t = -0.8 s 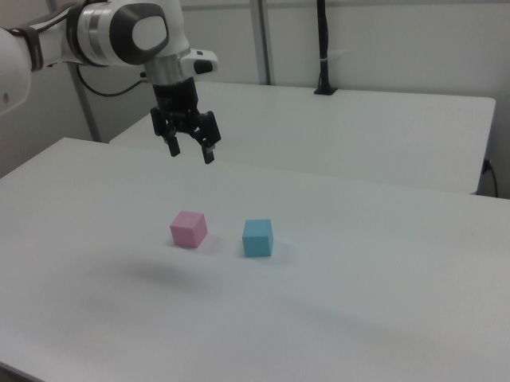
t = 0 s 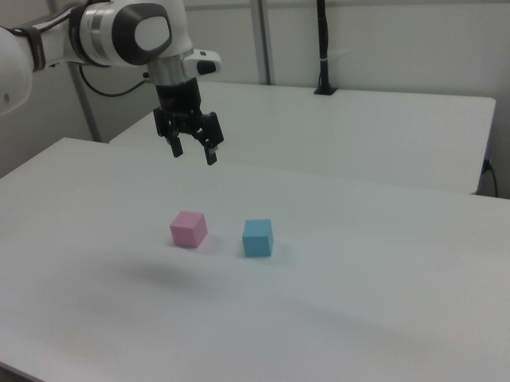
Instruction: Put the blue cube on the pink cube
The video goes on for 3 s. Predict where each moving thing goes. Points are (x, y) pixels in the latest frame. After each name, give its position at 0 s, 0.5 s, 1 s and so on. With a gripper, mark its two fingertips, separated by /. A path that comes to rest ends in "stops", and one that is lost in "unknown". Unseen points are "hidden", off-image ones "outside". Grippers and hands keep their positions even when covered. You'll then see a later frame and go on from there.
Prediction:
blue cube: (257, 238) (257, 238) (257, 238) (257, 237) (245, 226) (208, 200) (190, 205)
gripper: (213, 163)/(182, 157) (237, 177)/(202, 174) (279, 220)/(244, 219) (277, 237)/(243, 236) (261, 225)/(241, 223) (218, 201)/(200, 198) (191, 207)/(173, 204)

